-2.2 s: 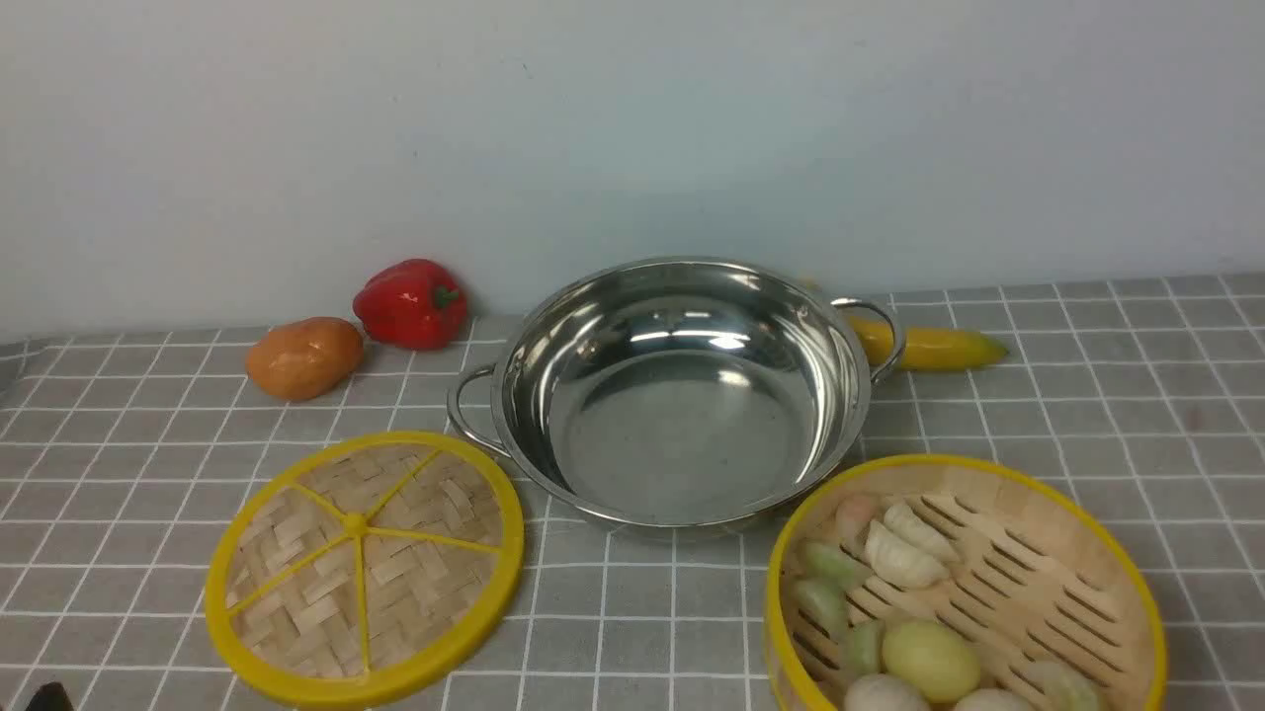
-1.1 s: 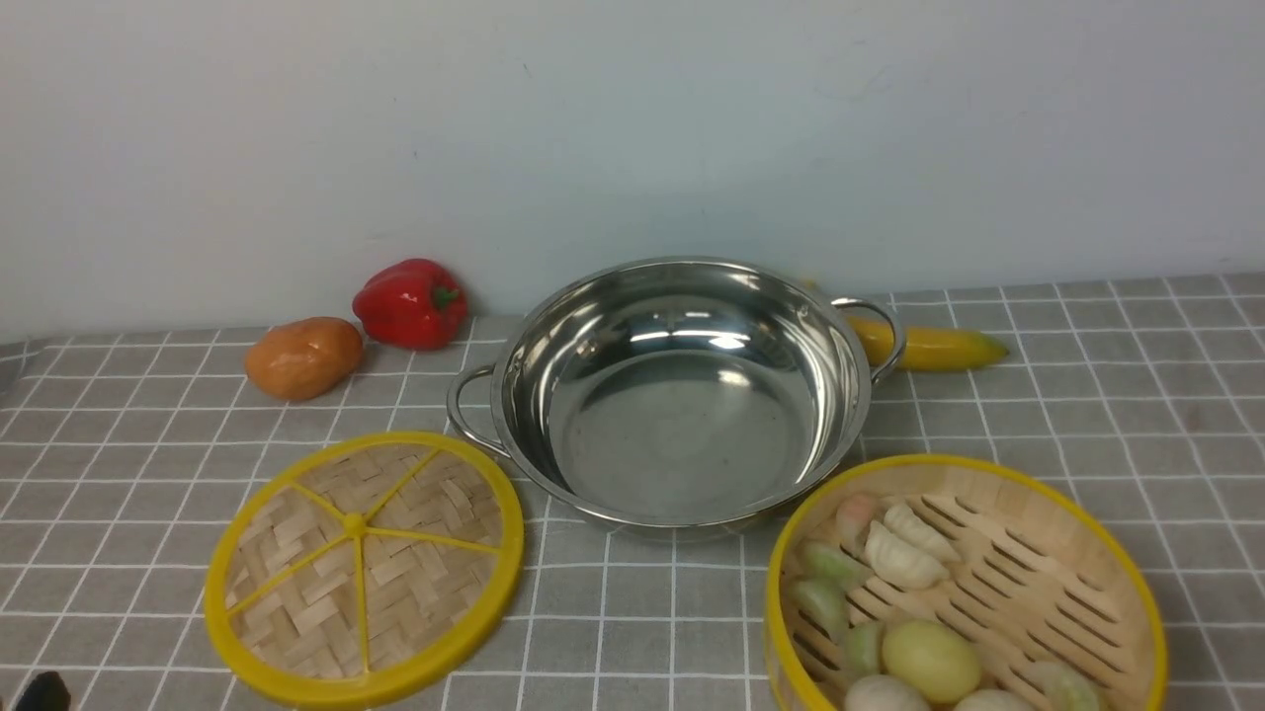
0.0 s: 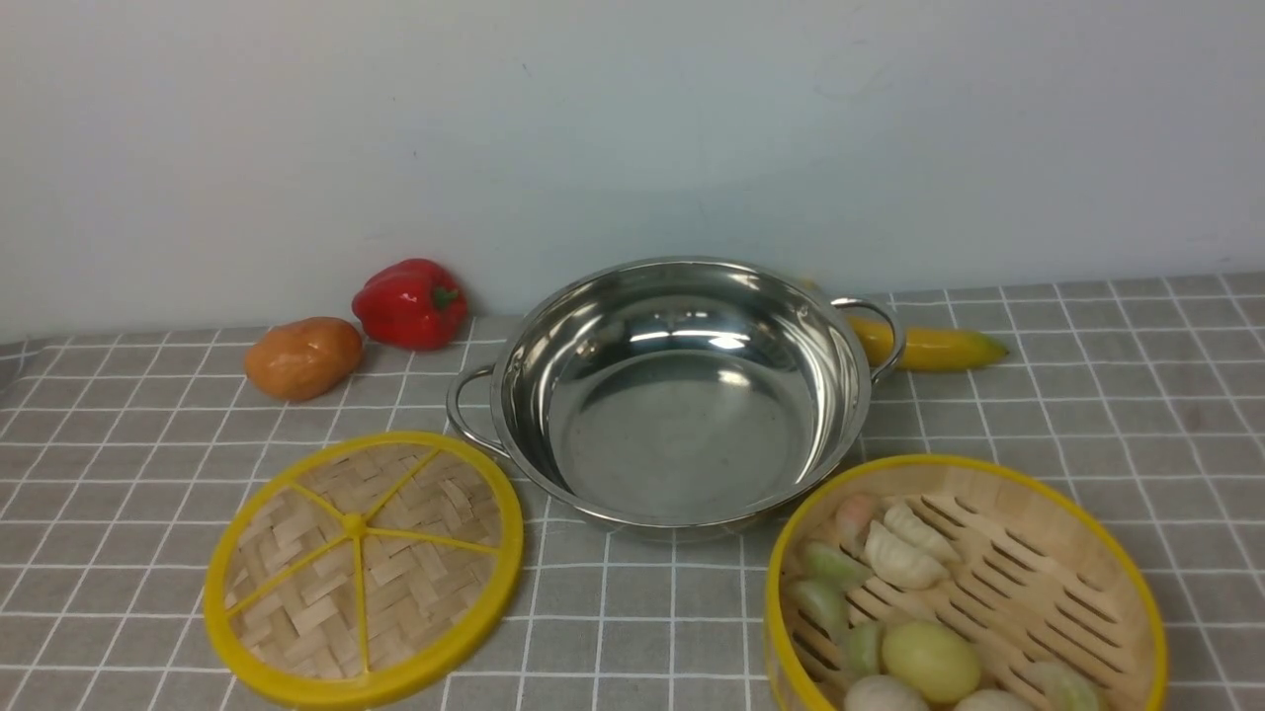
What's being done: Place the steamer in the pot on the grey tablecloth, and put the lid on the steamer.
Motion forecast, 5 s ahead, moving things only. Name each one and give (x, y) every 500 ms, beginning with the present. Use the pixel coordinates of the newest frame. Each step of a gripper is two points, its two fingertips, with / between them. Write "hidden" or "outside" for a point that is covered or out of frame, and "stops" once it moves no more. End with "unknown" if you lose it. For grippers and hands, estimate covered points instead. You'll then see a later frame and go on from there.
yellow-rimmed bamboo steamer with food: (967, 624) (967, 624) (967, 624) (967, 624) (967, 624) (967, 624) (967, 624) (996, 642) (1014, 610) (880, 381) (692, 355)
robot's left gripper: outside outside (62, 502)/(120, 500) (316, 464)/(357, 463) (73, 511)/(116, 495) (230, 587)/(272, 607) (207, 554)/(251, 574) (210, 552)/(254, 572) (215, 542)/(259, 562) (218, 535)/(262, 554) (226, 535)/(271, 553)
robot's right gripper: outside outside outside (1187, 490)/(1231, 490) (1217, 492)/(1263, 493) (1167, 528)/(1211, 529) (1125, 568)/(1165, 568) (1103, 597)/(1123, 598) (1203, 620)/(1215, 619) (980, 290)/(991, 289) (822, 320)/(831, 318)

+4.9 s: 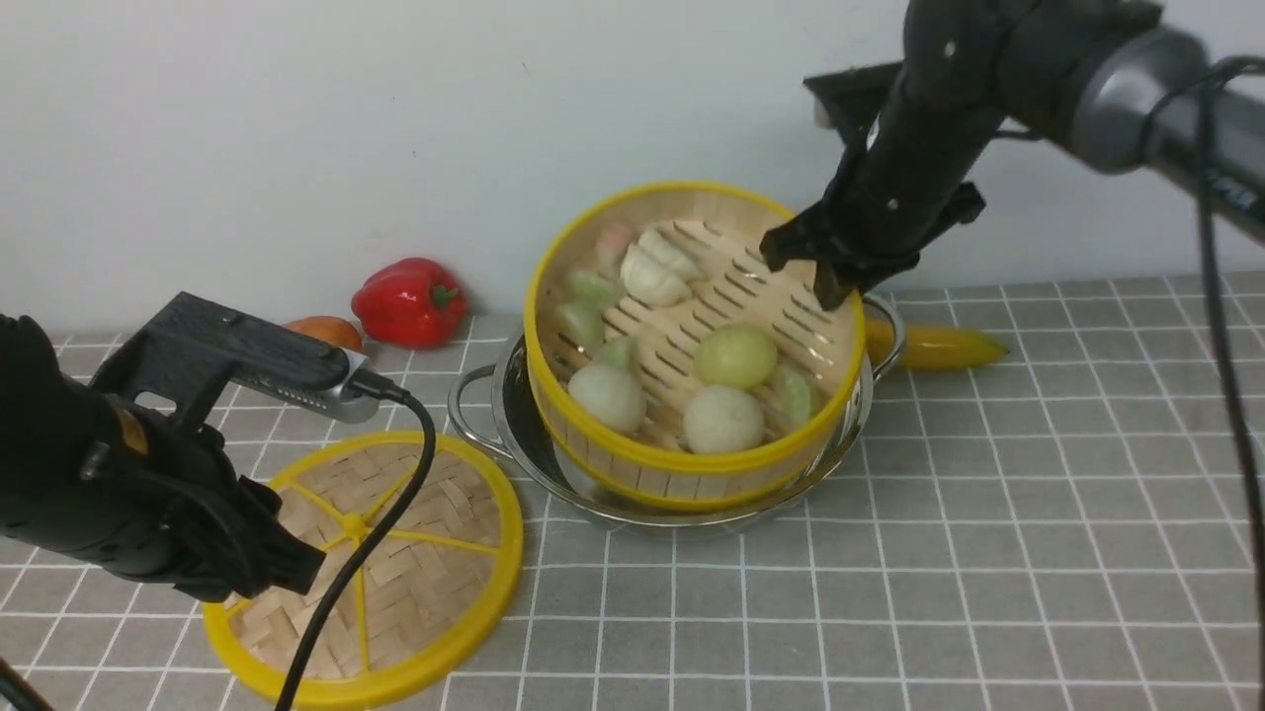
yellow-rimmed bamboo steamer with food: (694, 348) (686, 383) (678, 388) stops
yellow-rimmed woven bamboo lid: (364, 569) (364, 569) (364, 569) (364, 569) (364, 569) (364, 569) (282, 481) (322, 409) (479, 385) (636, 362) (679, 365)
robot's left gripper: (226, 535)/(270, 553) (230, 534)/(274, 553) (236, 524)/(280, 542) (249, 490)/(294, 504) (311, 504)/(350, 509) (337, 507)/(375, 511) (311, 501)/(331, 504) (475, 222)/(495, 229) (652, 299)/(669, 308) (666, 307)/(682, 316) (672, 327)/(688, 336)
robot's right gripper: (826, 298)/(835, 297) (804, 351)/(812, 350) (790, 357)/(808, 355) (808, 261)/(865, 250) outside outside outside outside outside stops

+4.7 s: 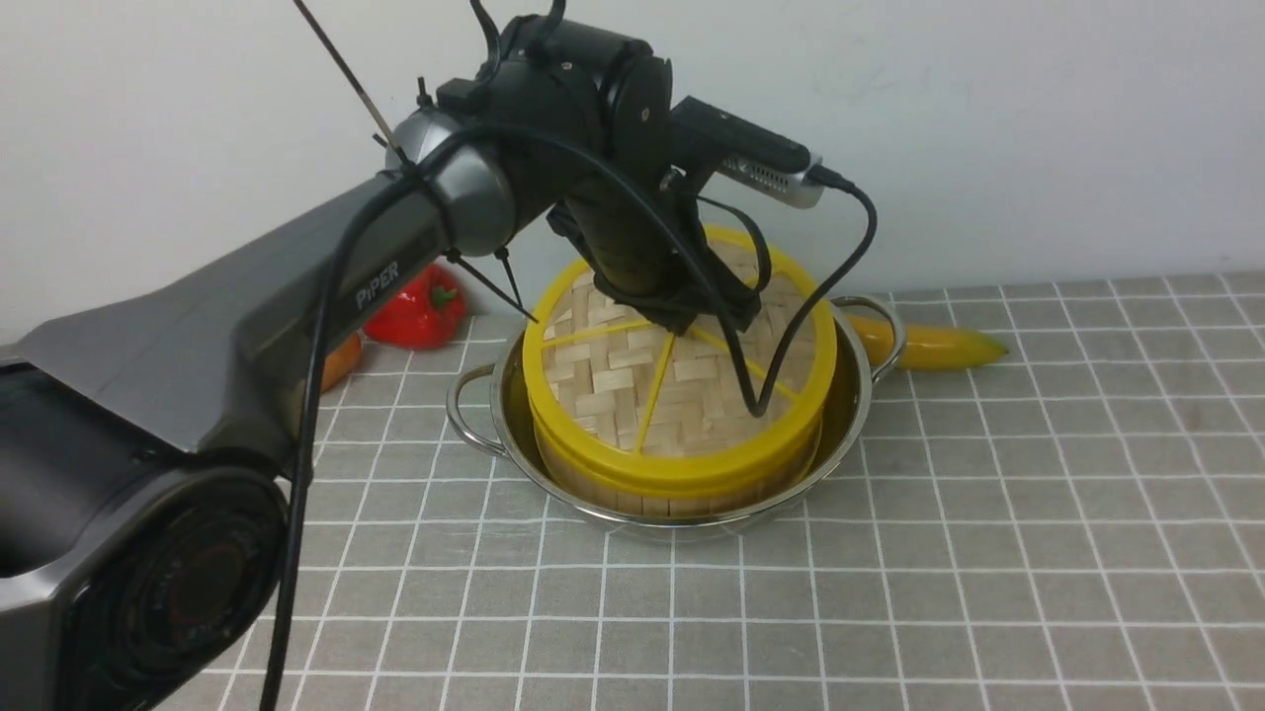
robot's left gripper: (669, 316)/(685, 325) (676, 322)/(692, 331) (670, 323)/(685, 332) (669, 323)/(685, 332) (647, 292)/(709, 327) outside/(561, 11) outside (67, 422)/(69, 422) (22, 510)/(31, 515) (17, 541)/(32, 545) (9, 702)/(32, 702)

